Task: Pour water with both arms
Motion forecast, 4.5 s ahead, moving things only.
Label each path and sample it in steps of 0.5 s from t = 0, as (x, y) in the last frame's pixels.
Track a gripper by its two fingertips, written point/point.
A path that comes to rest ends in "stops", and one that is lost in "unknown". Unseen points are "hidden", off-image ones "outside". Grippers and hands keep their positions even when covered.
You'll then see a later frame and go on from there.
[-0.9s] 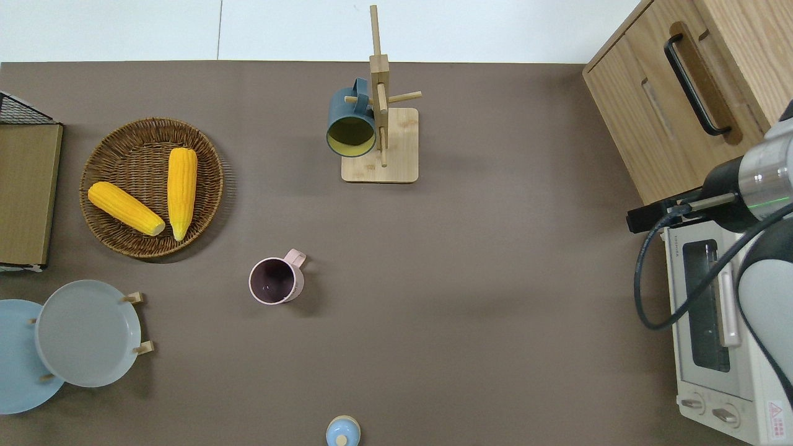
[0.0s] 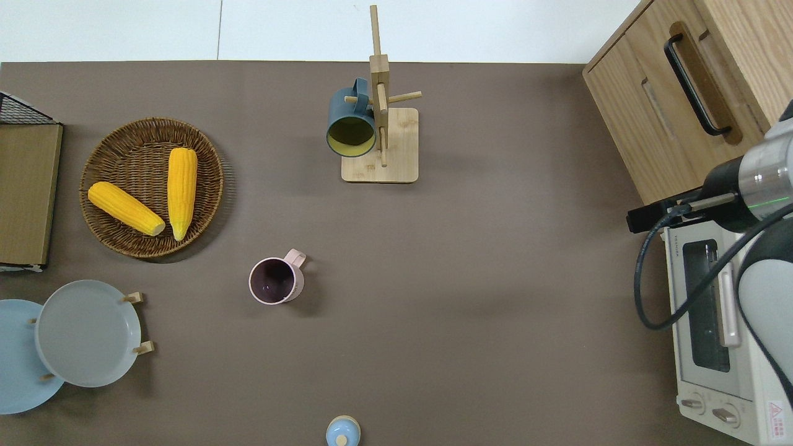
left gripper: outside outside outside outside outside outside outside (16, 217)/(18, 206) (51, 221)/(53, 209) (118, 226)/(120, 216)

